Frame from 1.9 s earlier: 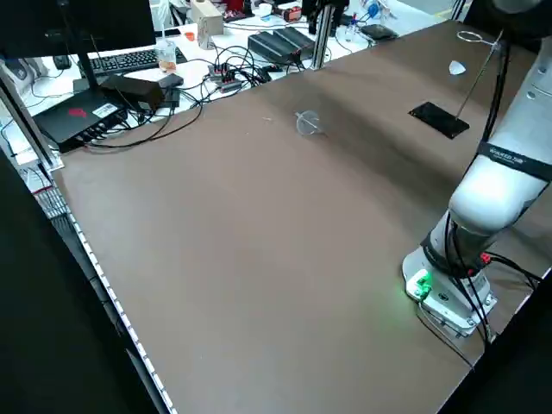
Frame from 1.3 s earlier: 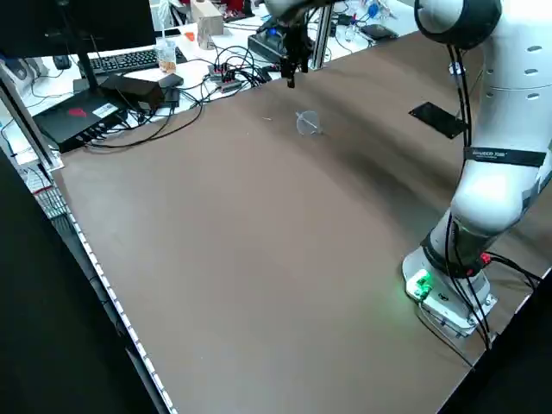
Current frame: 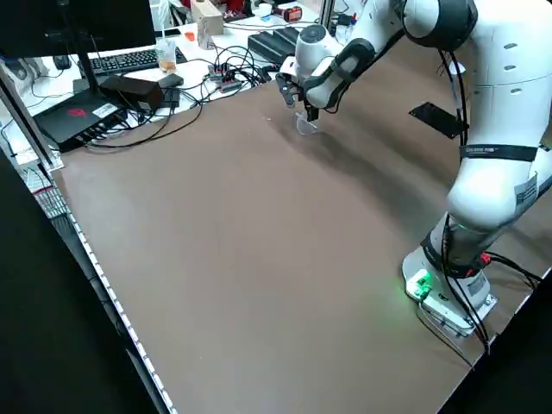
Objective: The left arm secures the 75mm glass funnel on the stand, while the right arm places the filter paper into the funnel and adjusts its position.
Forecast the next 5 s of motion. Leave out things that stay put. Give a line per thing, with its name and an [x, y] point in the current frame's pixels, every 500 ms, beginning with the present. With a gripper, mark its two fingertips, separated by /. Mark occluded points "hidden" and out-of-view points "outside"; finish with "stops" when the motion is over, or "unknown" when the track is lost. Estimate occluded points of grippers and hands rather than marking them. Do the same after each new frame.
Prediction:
clear glass funnel: [308, 123] [307, 123] [308, 117] [311, 104] [315, 91] [330, 72] [355, 50] [359, 49] [363, 49] [367, 51] [369, 58]
white filter paper cone: [456, 68] [456, 68] [456, 68] [456, 68] [456, 68] [456, 68] [457, 67] [460, 57] [464, 48] [467, 41] hidden
left gripper: [311, 121]/[315, 107] [308, 116]/[311, 110] [307, 109]/[310, 106] [309, 95]/[312, 93] [312, 82]/[314, 80] [323, 64]/[326, 62] [343, 44]/[347, 41] [351, 41]/[355, 40] [359, 39]/[362, 38] [366, 39]/[370, 39] [372, 46]/[375, 45]
right gripper: [438, 72]/[466, 76] [438, 71]/[465, 75] [439, 70]/[464, 74] [444, 68]/[460, 71] [449, 66]/[457, 69] [452, 66]/[455, 67] [453, 64]/[456, 65] [457, 55]/[460, 56] [461, 46]/[464, 47] [463, 40]/[467, 41] outside

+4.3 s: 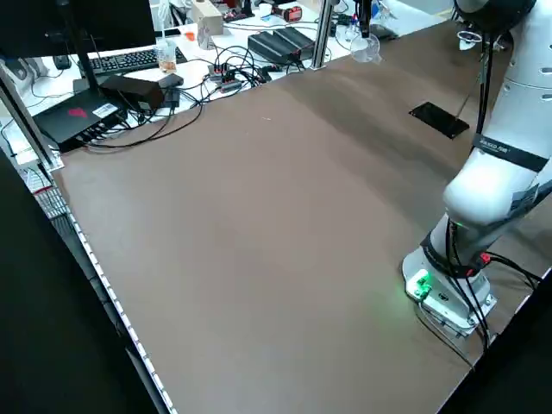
clear glass funnel: [366, 48] [369, 55] [367, 61] [371, 58] [377, 52] [383, 47] [412, 31] [443, 13] [460, 10] [476, 8] [474, 17]
left gripper: [364, 37]/[367, 37] [370, 44]/[374, 43] [372, 49]/[375, 47] [376, 47]/[379, 45] [383, 42]/[386, 40] [389, 37]/[392, 36] outside outside outside outside outside

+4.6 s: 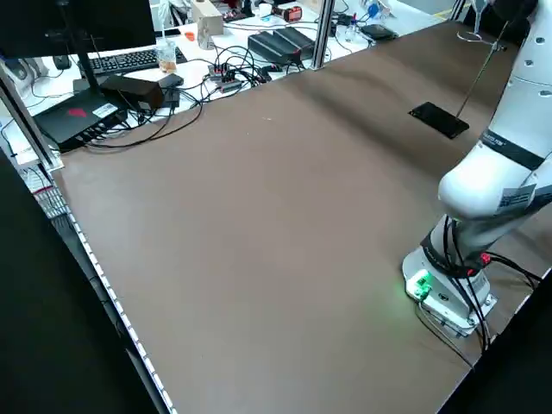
clear glass funnel: [480, 8] [473, 19] [467, 30] [466, 34] stops
left gripper: outside outside [473, 27]/[475, 24] outside outside outside outside [369, 26]/[398, 28] [343, 33]/[369, 32] [333, 31]/[358, 27] [334, 22]/[358, 17]

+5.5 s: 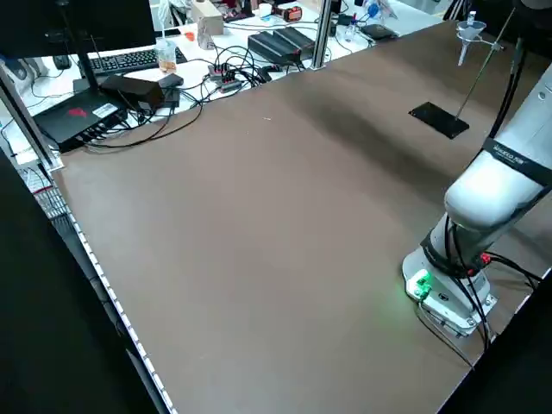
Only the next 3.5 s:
right gripper: [468, 24]/[471, 24] [442, 16]/[473, 20] outside outside outside outside outside outside

